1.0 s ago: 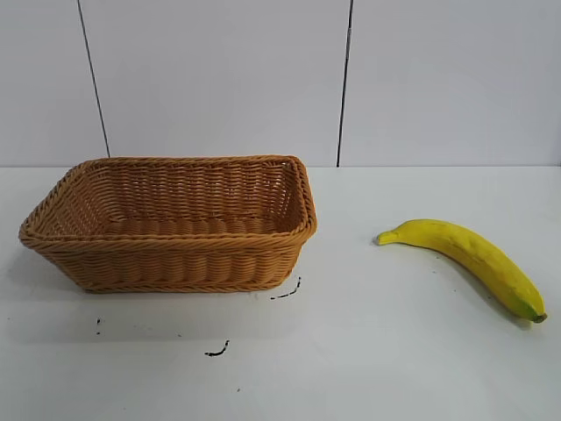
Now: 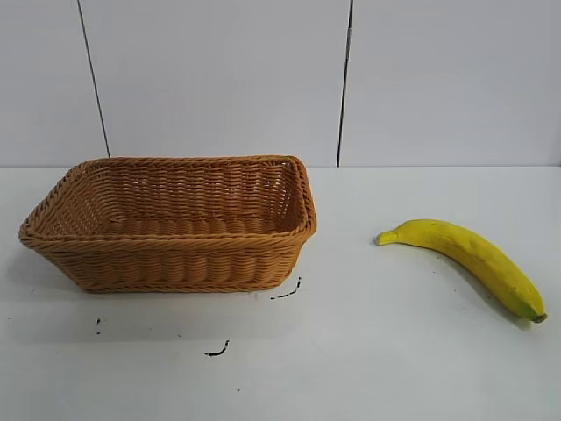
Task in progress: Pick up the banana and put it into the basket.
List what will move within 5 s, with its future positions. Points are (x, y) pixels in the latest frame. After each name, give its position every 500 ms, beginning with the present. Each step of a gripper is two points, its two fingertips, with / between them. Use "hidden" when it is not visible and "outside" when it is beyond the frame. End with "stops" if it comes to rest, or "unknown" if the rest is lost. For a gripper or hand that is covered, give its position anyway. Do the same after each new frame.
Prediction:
yellow banana: (473, 259) (473, 259) (473, 259) (473, 259) (473, 259) (473, 259) (475, 234) (485, 152) (436, 97) (295, 93) (167, 130)
black robot gripper: outside outside (535, 147)/(559, 136) (468, 220)/(524, 209) (454, 249)/(510, 237) (452, 267)/(500, 254) (467, 250)/(501, 238) (478, 172)/(514, 159) (428, 116)/(462, 101) (293, 113)/(318, 97) (172, 151)/(191, 136)

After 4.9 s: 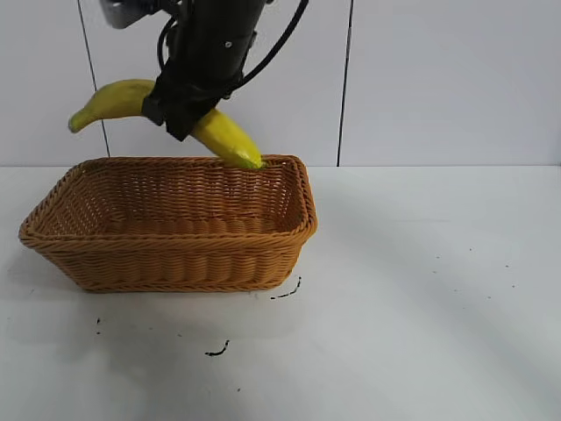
yellow banana: (168, 118) (163, 169) (164, 180) (174, 198) (184, 216) stops
black robot gripper: (178, 139)/(195, 123) (153, 188)/(181, 175) (156, 197)/(187, 184) (200, 159)/(247, 151) (244, 122)/(308, 118) (377, 117)/(444, 119) (424, 112)/(491, 116) (472, 101)/(544, 107) outside outside outside

